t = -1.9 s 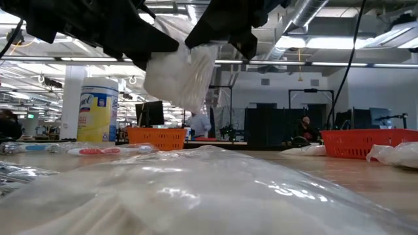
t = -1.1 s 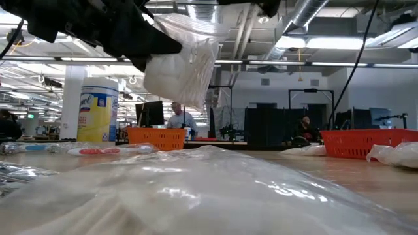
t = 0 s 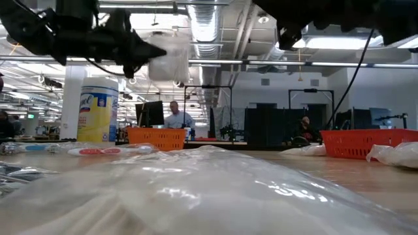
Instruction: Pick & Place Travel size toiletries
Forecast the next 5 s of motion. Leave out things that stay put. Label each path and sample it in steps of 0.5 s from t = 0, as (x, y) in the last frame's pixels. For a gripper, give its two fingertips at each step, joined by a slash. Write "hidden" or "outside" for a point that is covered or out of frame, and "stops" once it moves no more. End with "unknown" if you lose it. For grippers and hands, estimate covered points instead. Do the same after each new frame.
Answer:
clear bag of cotton swabs: (169, 58) (174, 90) (176, 104) (171, 114) (170, 119) (174, 116) (176, 115) (174, 119) (174, 121) (172, 127) (170, 131)
robot's left gripper: (166, 55)/(166, 55) (173, 86)/(173, 85) (175, 99)/(175, 99) (171, 106)/(171, 106) (170, 112)/(170, 112) (176, 108)/(176, 108) (177, 106)/(177, 106) (173, 113)/(173, 112) (171, 109)/(172, 109) (179, 127)/(180, 126) (178, 116)/(180, 115)
robot's right gripper: outside outside/(259, 5) outside outside/(265, 1) (266, 0)/(265, 1) (266, 0)/(265, 1) (266, 7)/(266, 8) stops

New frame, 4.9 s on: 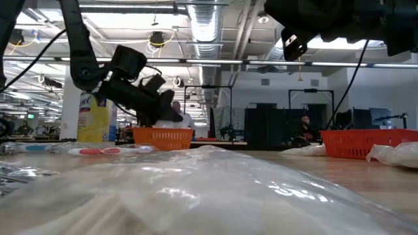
robot's left gripper: (179, 119)/(181, 119) (173, 118)/(175, 117) (173, 119)/(173, 119) (179, 112)/(179, 112) (175, 120)/(175, 120) (172, 119)/(175, 120) (175, 109)/(181, 113) (169, 70)/(173, 70) (148, 64)/(147, 61) (109, 105)/(106, 103) (110, 104)/(107, 99)
robot's right gripper: (266, 8)/(265, 9) (266, 10)/(265, 10) (266, 10)/(265, 11) (266, 10)/(265, 11) (264, 11)/(264, 12) (264, 11)/(264, 12) (264, 13)/(264, 14) (261, 16)/(260, 17) stops

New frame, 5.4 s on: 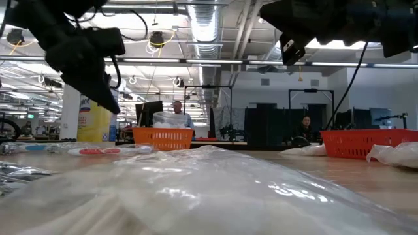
wrapped red and white toothbrush: (110, 150) (110, 150) (111, 150) (125, 105) (140, 60) (154, 14) (161, 10) (167, 6) (174, 1) (188, 11) (194, 19)
robot's left gripper: (119, 113)/(118, 112) (125, 132)/(127, 134) (119, 150)/(120, 154) (116, 150)/(116, 151) (150, 60)/(150, 59) (167, 0)/outside outside outside outside outside outside
robot's right gripper: (261, 13)/(260, 14) (259, 18)/(258, 18) (258, 18)/(257, 19) (258, 18)/(258, 18) outside outside outside/(197, 3) outside/(193, 13) outside/(191, 17) (187, 15)/(192, 40) (188, 18)/(192, 38)

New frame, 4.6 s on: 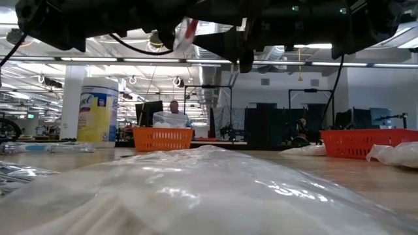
wrapped red and white toothbrush: (191, 13) (194, 21) (197, 28) (216, 50) (237, 72) (227, 79) (215, 78) (212, 75) (209, 74) stops
robot's left gripper: outside outside (211, 9)/(209, 2) (181, 41)/(174, 24) (159, 27)/(151, 9) (186, 31)/(182, 21) (205, 66)/(201, 64) (199, 76)/(196, 75) (202, 72)/(199, 71) (205, 68)/(202, 67) (201, 70)/(200, 69)
robot's right gripper: (187, 15)/(192, 40) (188, 21)/(191, 36) (190, 32)/(190, 33) (209, 68)/(209, 69) (260, 93)/(260, 94) (245, 101)/(245, 101) (237, 97)/(237, 97) (229, 91)/(229, 91) (224, 92)/(225, 92) stops

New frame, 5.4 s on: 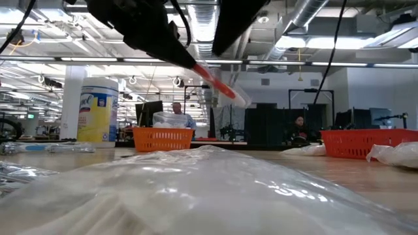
wrapped red and white toothbrush: (205, 72) (164, 27) (158, 18) (162, 19) (164, 20) (166, 22) (170, 29) (173, 39) (173, 46) (174, 57) (175, 67)
robot's left gripper: (195, 66)/(194, 65) (162, 15)/(160, 11) (162, 18)/(160, 14) (161, 19)/(159, 15) (161, 19)/(159, 14) (162, 20)/(160, 15) (161, 27)/(154, 12) (154, 29)/(146, 12) (180, 35)/(173, 25) (190, 63)/(184, 57) (187, 64)/(184, 62)
robot's right gripper: (216, 55)/(216, 57) outside outside outside/(189, 12) (190, 14)/(199, 32) (203, 38)/(205, 43) (210, 48)/(210, 48) (219, 56)/(219, 57) (222, 59)/(222, 60) (224, 72)/(225, 72) (219, 80)/(219, 80)

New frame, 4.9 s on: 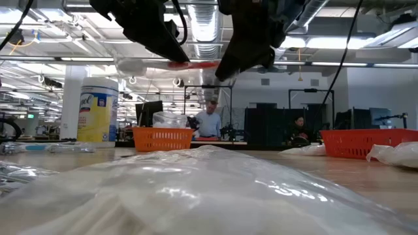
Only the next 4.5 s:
wrapped red and white toothbrush: (174, 66) (175, 67) (174, 66) (174, 67) (176, 68) (164, 62) (91, 30) hidden hidden hidden
robot's left gripper: (187, 64)/(184, 61) (186, 66)/(182, 63) (185, 71)/(176, 67) (183, 92)/(177, 90) (189, 78)/(186, 75) (179, 75)/(179, 75) (121, 34)/(121, 32) outside outside outside
robot's right gripper: (218, 79)/(218, 79) (219, 79)/(220, 80) (219, 79)/(220, 80) (220, 79)/(220, 79) (220, 80)/(221, 81) (217, 72)/(218, 75) (230, 27)/(228, 46) (236, 26)/(232, 44) (233, 29)/(230, 46) (231, 31)/(228, 47)

